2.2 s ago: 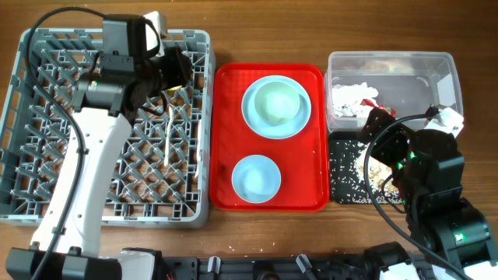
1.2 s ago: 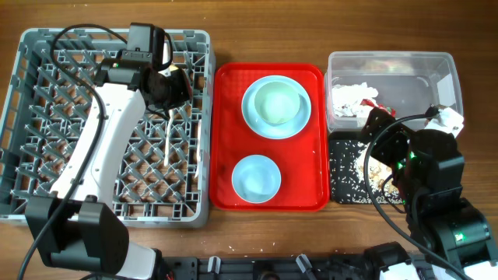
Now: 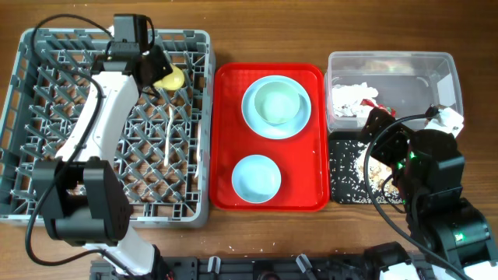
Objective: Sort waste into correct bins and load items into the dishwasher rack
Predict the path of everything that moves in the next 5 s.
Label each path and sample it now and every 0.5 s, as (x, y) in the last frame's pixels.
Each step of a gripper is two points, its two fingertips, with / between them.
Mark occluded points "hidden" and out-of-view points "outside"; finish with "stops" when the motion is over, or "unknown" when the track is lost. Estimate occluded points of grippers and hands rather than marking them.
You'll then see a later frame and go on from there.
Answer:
light blue bowl: (256, 179) (256, 179) (256, 179) (256, 179) (256, 179) (256, 179) (253, 178) (249, 176) (244, 174) (241, 173) (239, 172)
robot's left gripper: (155, 68)/(155, 68) (171, 77)/(171, 77) (156, 62)/(156, 62) (173, 73)/(173, 73) (156, 69)/(156, 69) (140, 65)/(155, 58) (259, 152)/(272, 154) (280, 188)/(291, 193) (269, 176)/(279, 179) (265, 171)/(276, 173) (257, 183)/(263, 184)

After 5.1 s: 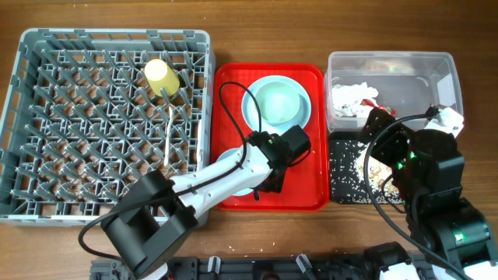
light blue bowl: (239, 172) (239, 173) (240, 159) (236, 114) (191, 154) (178, 166) (178, 167) (177, 168) (173, 165) (168, 163) (167, 163)
robot's left gripper: (256, 180)/(260, 181) (255, 184)/(259, 185) (257, 185)/(257, 185) (239, 100)/(239, 100) (181, 143)/(181, 143) (146, 157)/(150, 140) (170, 155)/(171, 155) (181, 165)/(181, 165) (207, 120)/(215, 118) (264, 129)/(264, 129) (270, 137)/(270, 137)

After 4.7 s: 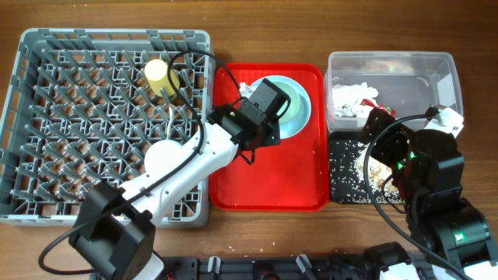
pale green bowl: (277, 103) (275, 107) (272, 111) (264, 121) (256, 132) (252, 133) (218, 93) (193, 100) (172, 109) (167, 110) (166, 111)
light blue plate: (276, 107) (274, 111) (272, 117) (264, 127) (255, 136) stops
robot's left gripper: (263, 131)/(263, 131) (274, 129)/(274, 129) (263, 142)/(263, 142) (261, 143)/(261, 143) (243, 153)/(246, 153) (277, 134)/(286, 137) (264, 79)/(264, 79) (194, 87)/(194, 87) (158, 98)/(159, 94) (132, 119)/(141, 92) (183, 91)/(191, 88)

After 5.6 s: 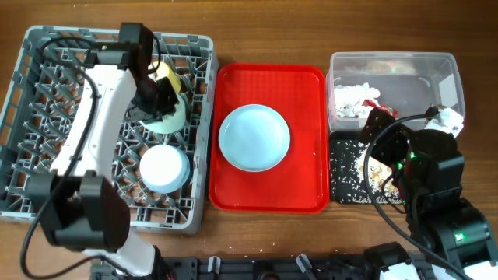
light blue plate: (254, 138) (254, 138) (254, 138) (254, 138) (254, 138) (254, 138) (253, 137) (228, 115) (184, 70) (190, 68) (194, 63)
robot's left gripper: (162, 118)/(171, 114) (151, 119)/(162, 114) (199, 102)/(228, 94) (271, 131)/(287, 134) (282, 141)/(295, 144) (282, 146)/(293, 149) (283, 147)/(291, 149) (293, 110)/(293, 110) (175, 56)/(175, 56) (189, 54)/(189, 54) (187, 57)/(190, 51)

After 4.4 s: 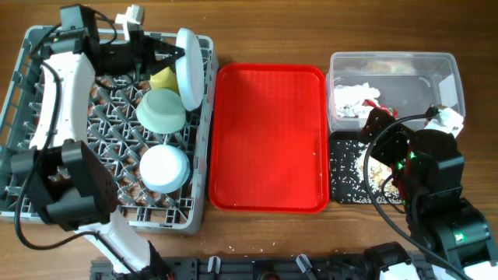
light blue plate: (190, 69) (192, 63) (200, 65) stops
robot's left gripper: (184, 53)/(184, 53) (190, 53)/(190, 52) (164, 31)/(181, 20) (181, 91)/(210, 86) (199, 141)/(210, 140) (203, 140)/(211, 140) (197, 140)/(204, 139) (201, 136)/(203, 136) (198, 135)/(204, 136) (171, 104)/(213, 100) (171, 104)/(213, 100)
robot's right gripper: (374, 110)/(410, 133) (374, 110)/(410, 133) (374, 110)/(410, 133) (374, 110)/(410, 132) (374, 110)/(410, 132) (374, 110)/(410, 132) (374, 110)/(410, 133) (374, 110)/(410, 133) (374, 110)/(410, 133) (374, 110)/(410, 133) (399, 109)/(445, 123)

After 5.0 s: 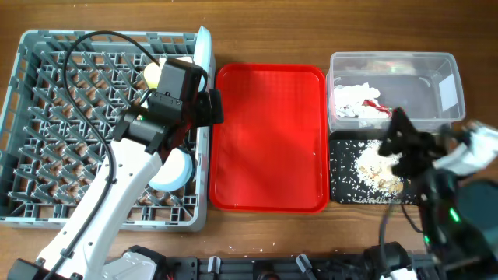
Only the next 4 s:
robot's left gripper: (171, 104)/(213, 100) (171, 104)/(213, 100) (171, 104)/(213, 100) (171, 104)/(213, 100) (128, 104)/(176, 95) (99, 144)/(142, 139) (121, 141)/(157, 138) (126, 149)/(166, 146) (126, 149)/(166, 146)
robot's right gripper: (399, 109)/(445, 123) (366, 138)/(415, 130) (349, 144)/(389, 141) stops

